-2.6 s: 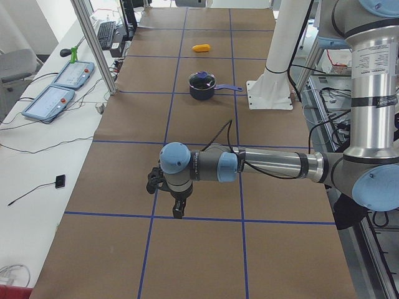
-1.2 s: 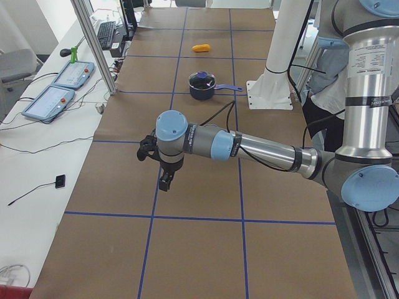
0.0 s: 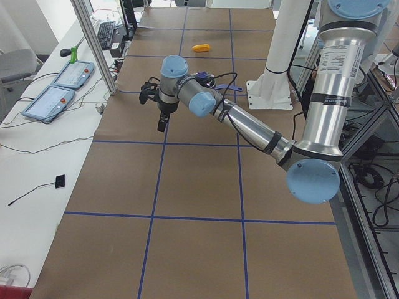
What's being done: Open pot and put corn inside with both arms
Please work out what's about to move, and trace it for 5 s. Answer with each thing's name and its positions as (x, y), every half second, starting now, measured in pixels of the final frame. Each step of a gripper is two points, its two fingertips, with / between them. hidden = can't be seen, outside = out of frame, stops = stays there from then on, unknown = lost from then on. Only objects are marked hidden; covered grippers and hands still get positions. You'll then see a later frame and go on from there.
glass pot lid with blue knob: (202, 80) (202, 80) (202, 80) (202, 80) (202, 80) (202, 80) (202, 80) (202, 80) (201, 83) (199, 90) (196, 97)
robot's left gripper: (162, 131)/(167, 115) (182, 103)/(183, 90) (195, 87)/(195, 76) (200, 79)/(199, 70) (204, 80)/(204, 71) (205, 81)/(205, 72) (204, 81)/(204, 72) (204, 81)/(203, 74) (203, 80)/(202, 74) (202, 76)/(202, 70) (201, 86)/(203, 79)

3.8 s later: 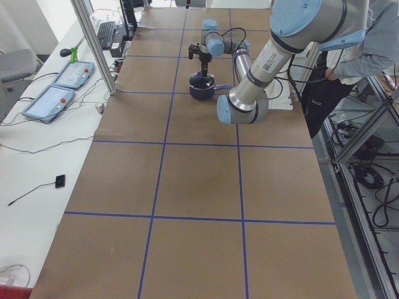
glass pot lid with blue knob: (202, 80) (200, 87) (197, 94) (195, 101) (195, 126) (195, 152) (195, 169) stops
robot's left gripper: (203, 81)/(203, 74) (202, 78)/(202, 72) (204, 79)/(204, 72) (195, 100)/(198, 93) (191, 130)/(197, 123) (192, 158)/(199, 151) (193, 171)/(200, 163) (192, 170)/(200, 161) (174, 166)/(184, 152) (158, 191)/(169, 173) (170, 218)/(178, 196)
robot's right gripper: (187, 9)/(187, 4) (187, 9)/(187, 4) (187, 9)/(187, 4) (187, 10)/(187, 4) (188, 10)/(188, 5) (188, 10)/(188, 5) (188, 10)/(188, 5) (188, 10)/(188, 5) (188, 11)/(188, 6) (188, 18)/(188, 13) (192, 33)/(191, 28)

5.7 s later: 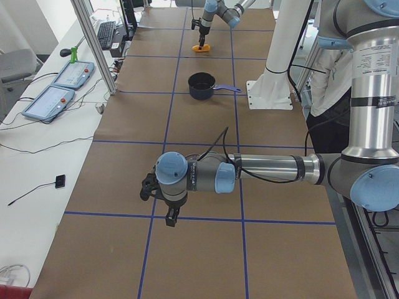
yellow corn cob: (201, 48) (200, 48) (200, 48) (194, 53) (188, 58) (191, 68) (199, 81) (203, 87) stops
robot's right gripper: (200, 50)/(200, 43) (204, 51)/(204, 45) (204, 51)/(204, 48) (195, 50)/(195, 48) (188, 58)/(188, 55) (196, 74)/(197, 71) (199, 80)/(200, 74) (185, 67)/(187, 60) (164, 37)/(164, 29) (173, 15)/(171, 8) (192, 11)/(191, 4)

